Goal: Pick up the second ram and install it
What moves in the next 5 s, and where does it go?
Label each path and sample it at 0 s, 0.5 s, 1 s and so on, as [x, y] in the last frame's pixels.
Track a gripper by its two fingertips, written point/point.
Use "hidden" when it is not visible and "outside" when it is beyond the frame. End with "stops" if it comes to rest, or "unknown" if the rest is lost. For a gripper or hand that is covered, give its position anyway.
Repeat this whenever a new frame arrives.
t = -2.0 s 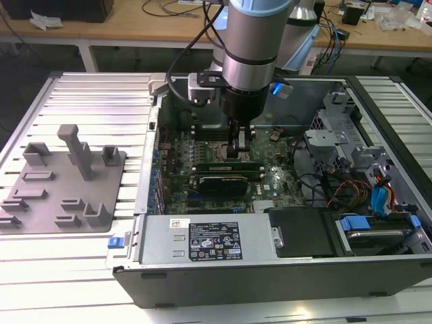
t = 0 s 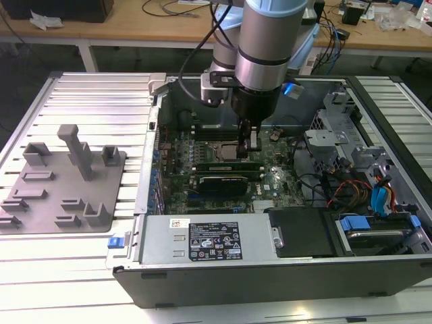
gripper: [237, 164]/[237, 164] [245, 164]/[245, 164] [254, 164]/[254, 164] [258, 164]/[258, 164] [257, 167]/[257, 167] [255, 167]/[255, 167] [255, 169]/[255, 169] [254, 171]/[254, 171] [254, 171]/[254, 171] [254, 171]/[254, 171] [256, 165]/[256, 165]

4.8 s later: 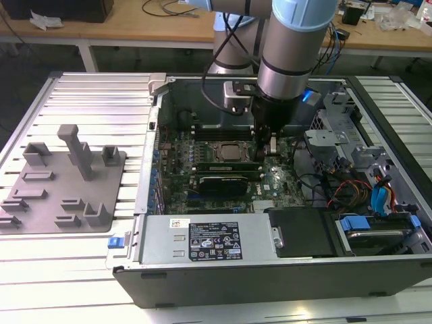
gripper: [255, 168]/[255, 168] [256, 162]/[256, 162] [244, 163]/[244, 163] [231, 163]/[231, 163] [220, 164]/[220, 164] [217, 165]/[217, 165] [216, 168]/[216, 168] stops

